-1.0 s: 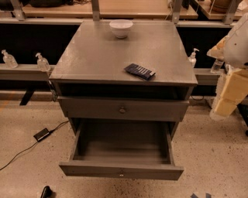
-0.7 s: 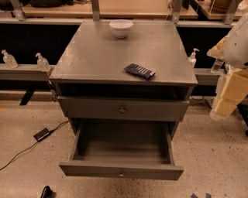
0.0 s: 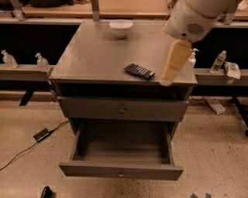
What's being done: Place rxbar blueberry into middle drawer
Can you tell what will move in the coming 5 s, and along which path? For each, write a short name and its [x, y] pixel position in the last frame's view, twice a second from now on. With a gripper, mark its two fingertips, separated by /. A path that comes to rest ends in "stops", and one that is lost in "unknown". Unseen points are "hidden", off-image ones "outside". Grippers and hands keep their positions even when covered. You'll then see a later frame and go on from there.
dark blue rxbar blueberry bar: [140, 72] [140, 72] [140, 72] [140, 72] [140, 72] [140, 72] [140, 72] [140, 72] [140, 72] [139, 65] [129, 52]
robot gripper with yellow fingers: [165, 84]/[163, 30] [122, 64]/[129, 25] [112, 58]/[125, 24] [114, 60]/[130, 29] [123, 68]/[136, 37] [130, 75]/[141, 44] [134, 79]/[145, 51] [138, 81]/[147, 57] [138, 79]/[145, 62] [138, 71]/[142, 60] [129, 59]/[133, 45]

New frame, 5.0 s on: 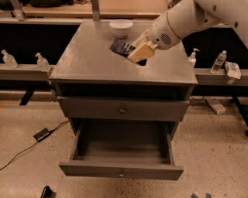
dark blue rxbar blueberry bar: [129, 52] [127, 56] [124, 69] [125, 91] [132, 111] [133, 119] [139, 131] [141, 138] [138, 137] [134, 137] [132, 137]
robot gripper with yellow fingers: [129, 59]/[133, 45] [127, 63]/[130, 49] [125, 75]/[126, 62] [127, 97]/[127, 84] [133, 118]/[133, 105] [135, 125]/[135, 113] [140, 137]/[141, 125] [142, 144]/[143, 133] [139, 144]/[141, 132] [134, 143]/[136, 132] [132, 143]/[134, 133]

